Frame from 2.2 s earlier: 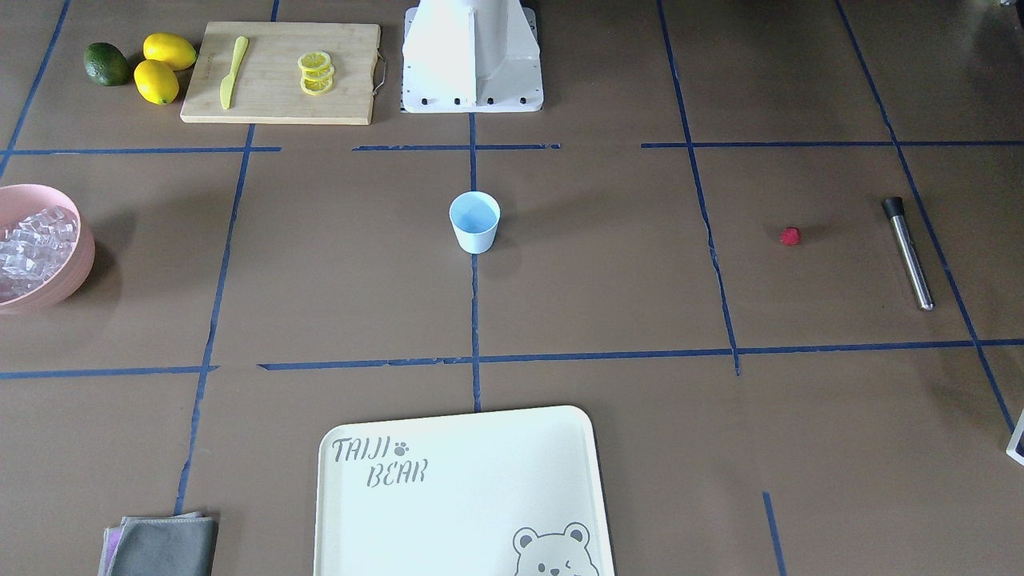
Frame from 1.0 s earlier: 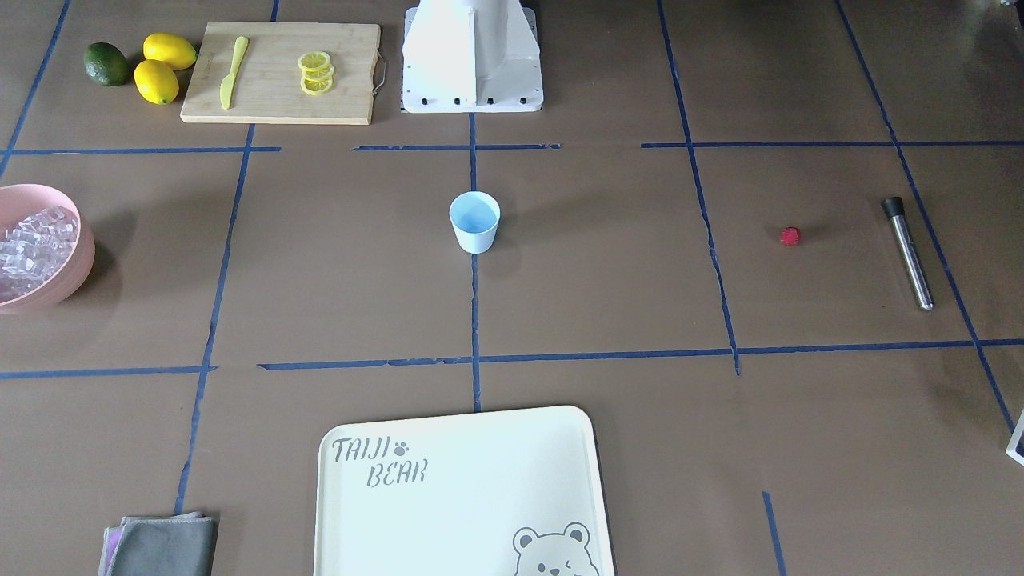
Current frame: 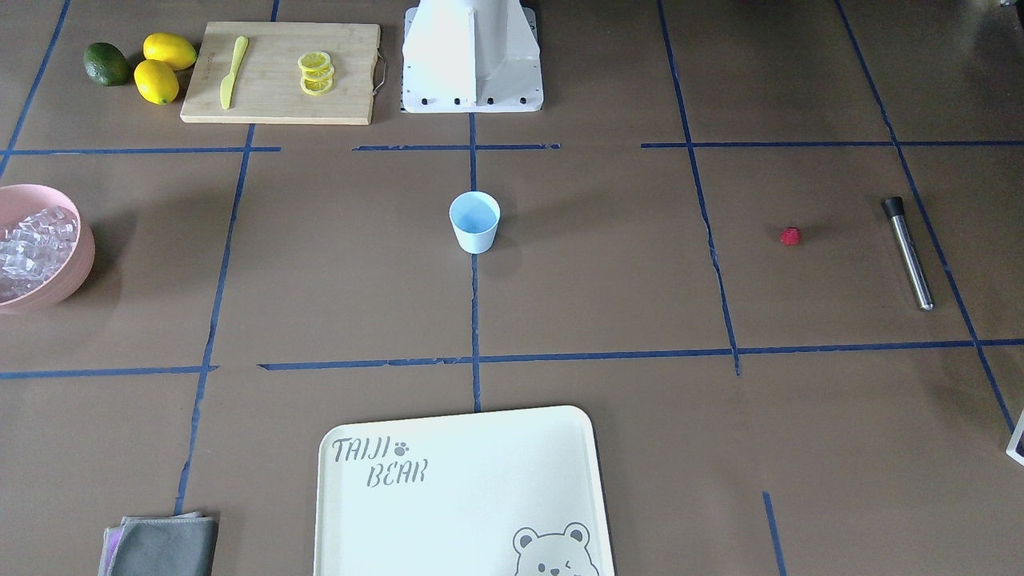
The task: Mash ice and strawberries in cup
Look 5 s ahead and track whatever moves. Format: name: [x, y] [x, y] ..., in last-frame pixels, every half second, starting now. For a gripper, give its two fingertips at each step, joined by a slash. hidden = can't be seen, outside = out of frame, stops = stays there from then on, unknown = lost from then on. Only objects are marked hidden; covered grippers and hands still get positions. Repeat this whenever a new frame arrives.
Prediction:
clear ice cube: [40, 238] [40, 238] [40, 238] [40, 238] [40, 238] [40, 238] [40, 238] [54, 229] [77, 215] [265, 194] [346, 196]
robot's right gripper: outside [18, 199]/outside [39, 212]/outside [55, 220]/[0, 212] [60, 228]/[8, 219] [60, 236]/[13, 228] [53, 237]/[22, 232] [41, 235]/[24, 233] [84, 211]/[67, 211] [276, 191]/[260, 192] [432, 191]/[416, 190]

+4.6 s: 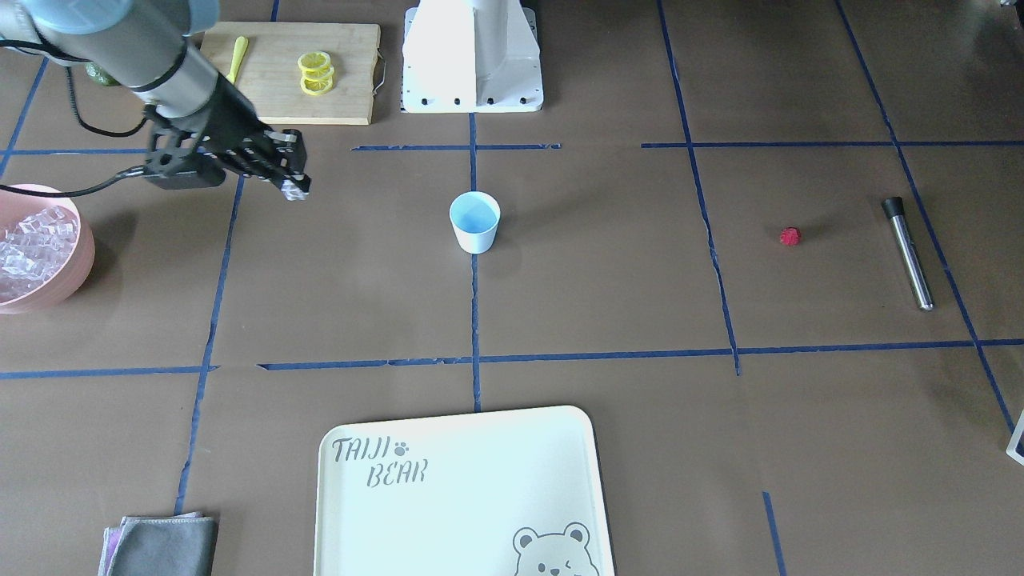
clear ice cube: [294, 190] [355, 197] [415, 203] [475, 209] [477, 217] [475, 225] stops
robot's right gripper: [306, 188]/[290, 189] [448, 194]/[432, 193] [496, 211]/[480, 208] [494, 210]/[478, 207] [499, 207]/[463, 202] [394, 206]/[342, 200] [194, 210]/[136, 215] [89, 215]/[24, 231] [63, 226]/outside [51, 237]/outside [47, 247]/outside

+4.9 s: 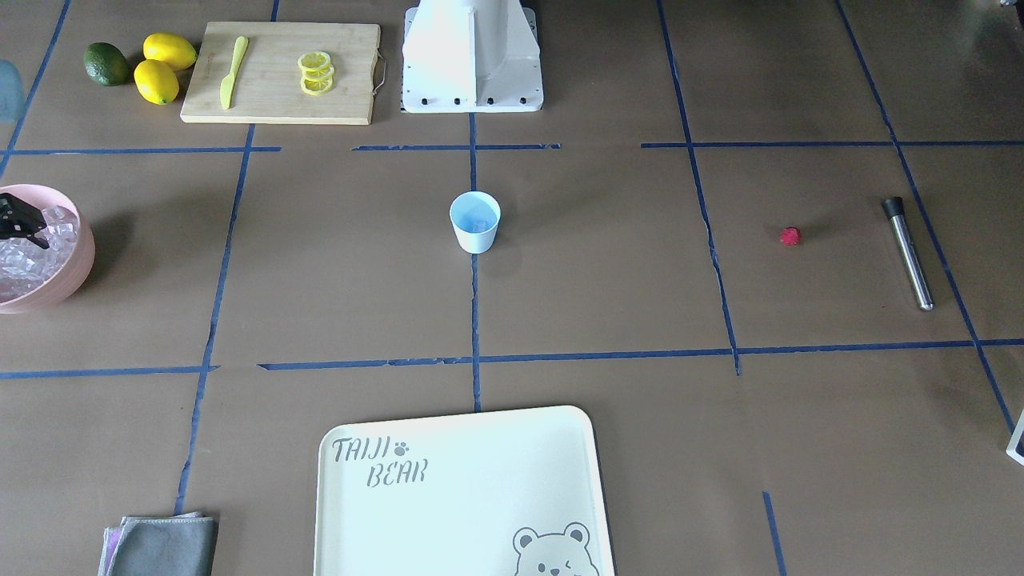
clear ice cube: [32, 254] [32, 254] [32, 254] [31, 254] [28, 253] [26, 253] [116, 245] [274, 222] [400, 210] [475, 207] [475, 217]
robot's right gripper: [47, 243]/outside [45, 255]/outside [41, 256]/outside [40, 253]/outside [31, 259]/[8, 269] [32, 257]/[8, 267] [126, 240]/[102, 247] [314, 209]/[293, 211] [455, 194]/[435, 194] [495, 208]/[475, 209] [498, 209]/[473, 210]

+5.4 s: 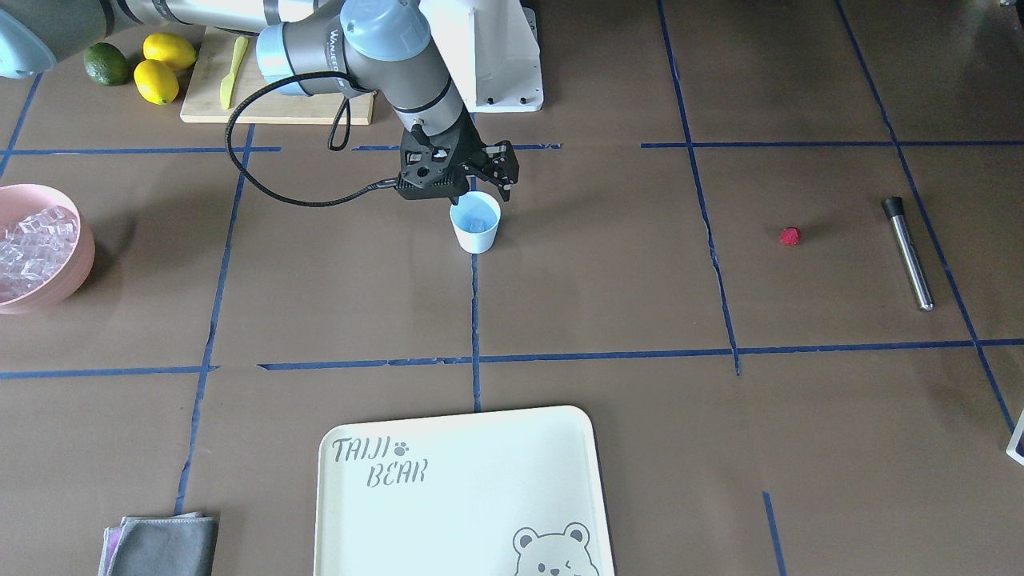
clear ice cube: [26, 245] [26, 245] [26, 245] [26, 245] [26, 245] [26, 245] [26, 245] [26, 245] [111, 226] [269, 195] [362, 197]
robot's right gripper: [505, 199]/[460, 202] [394, 190]/[339, 194] [185, 199]/[125, 207] [52, 225]/outside [26, 251]/outside [37, 254]/outside [37, 256]/outside [23, 254]/[6, 249] [69, 227]/[51, 224] [295, 194]/[279, 190] [468, 198]/[453, 194]

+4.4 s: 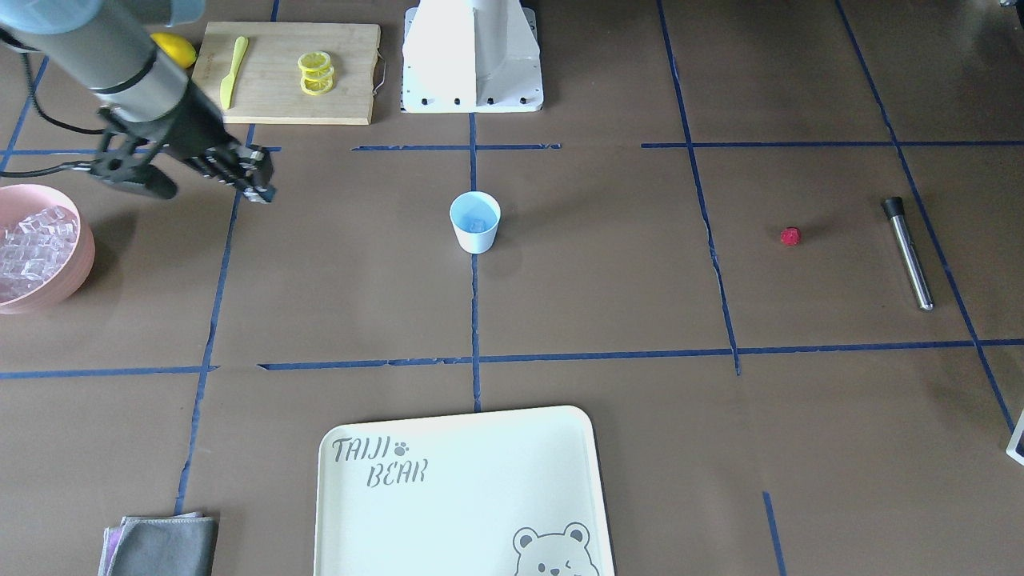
clear ice cube: [258, 195] [350, 197] [442, 199] [485, 207] [478, 222] stops
robot's left gripper: outside outside outside outside outside outside outside/[1016, 157] [955, 195]/[900, 182] [862, 218]/[809, 206] [833, 233]/[781, 224] [829, 237]/[779, 230]
robot's right gripper: [267, 199]/[251, 195] [455, 196]/[440, 192] [502, 204]/[487, 200] [501, 207]/[486, 202] [504, 211]/[466, 199] [427, 196]/[375, 180] [297, 196]/[240, 182] [192, 201]/[129, 192] [156, 199]/[90, 192] stops

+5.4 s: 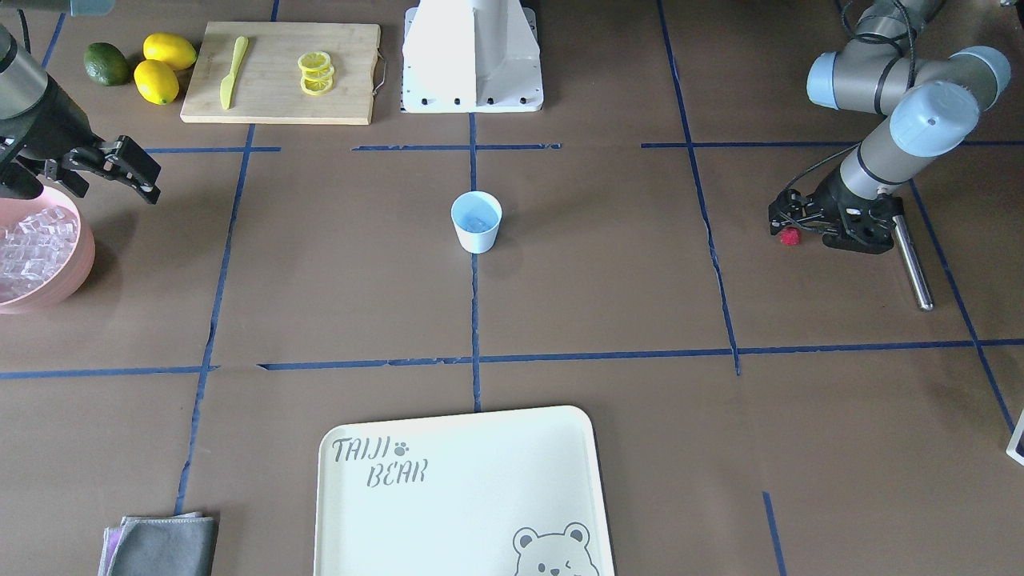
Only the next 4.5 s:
red strawberry: [789, 235] [784, 236] [780, 238] [722, 237] [568, 229] [496, 227] [486, 228] [477, 230] stops
robot's left gripper: [821, 239]/[771, 232] [815, 241]/[770, 235] [796, 242]/[780, 239] [729, 243]/[713, 242] [536, 227]/[519, 227] [493, 228]/[475, 228] [487, 219]/[470, 219] [490, 214]/[463, 213] [573, 211]/[520, 207] [764, 238]/[710, 230]
robot's right gripper: [155, 198]/[89, 192] [155, 198]/[89, 192] [154, 198]/[88, 191] [154, 198]/[88, 191] [153, 199]/[87, 193] [153, 200]/[88, 193] [154, 199]/[88, 192] [154, 198]/[88, 192] [128, 202]/[61, 197] [72, 213]/[1, 211]

